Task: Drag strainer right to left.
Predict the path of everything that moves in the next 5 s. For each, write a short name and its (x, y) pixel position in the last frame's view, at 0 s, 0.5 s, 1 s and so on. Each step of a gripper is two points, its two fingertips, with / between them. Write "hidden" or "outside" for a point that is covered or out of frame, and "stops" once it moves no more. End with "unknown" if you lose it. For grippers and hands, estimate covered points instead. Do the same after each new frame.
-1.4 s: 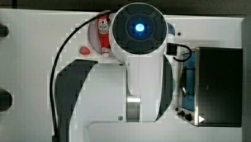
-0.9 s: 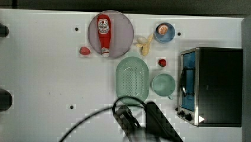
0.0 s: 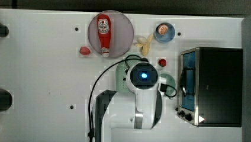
green oval strainer: (133, 80) (133, 80) (132, 80) (125, 81) (117, 81) (105, 84) (93, 83) (82, 79) (72, 76) (63, 76) (52, 78)
gripper: (142, 96)/(131, 79) (134, 94)/(129, 77) (123, 86)/(121, 70) (118, 93)/(116, 77) (104, 93)/(103, 77) (91, 95)/(91, 79) (83, 92)/(84, 76) (69, 84)/(70, 68) (59, 85)/(60, 69) (52, 84)/(53, 69) (41, 88)/(43, 72)

